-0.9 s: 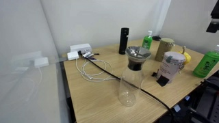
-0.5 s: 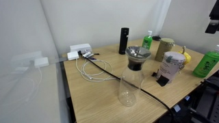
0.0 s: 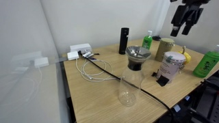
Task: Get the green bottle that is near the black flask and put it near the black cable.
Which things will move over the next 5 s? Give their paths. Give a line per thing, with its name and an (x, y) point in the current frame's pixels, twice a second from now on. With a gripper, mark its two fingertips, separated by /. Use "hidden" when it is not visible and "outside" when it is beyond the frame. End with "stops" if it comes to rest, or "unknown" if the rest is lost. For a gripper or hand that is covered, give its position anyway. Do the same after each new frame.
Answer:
green bottle with white cap: (147, 43) (147, 43) (147, 43) (147, 43) (147, 43) (147, 43) (147, 43) (147, 43) (147, 41) (147, 40) (143, 38)
gripper: (183, 35)/(174, 36) (168, 35)/(158, 37) (168, 35)/(158, 36) (160, 28)/(149, 28) (156, 26)/(145, 26) (153, 33)/(142, 33) (153, 35)/(142, 34) (151, 35)/(143, 34) (151, 33)/(147, 32) (151, 32)/(147, 31) (147, 27)/(143, 27)

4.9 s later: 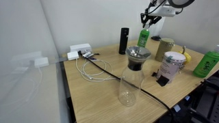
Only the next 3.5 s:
green bottle with white cap: (143, 38) (140, 44) (135, 54) (133, 60) (131, 65) stops
gripper: (147, 28)/(143, 27) (143, 32)/(139, 32) (137, 39)/(134, 40) (134, 48)/(131, 50) (134, 49)/(131, 51) (137, 46)/(128, 50) (139, 33)/(129, 34) (147, 24)/(137, 21)

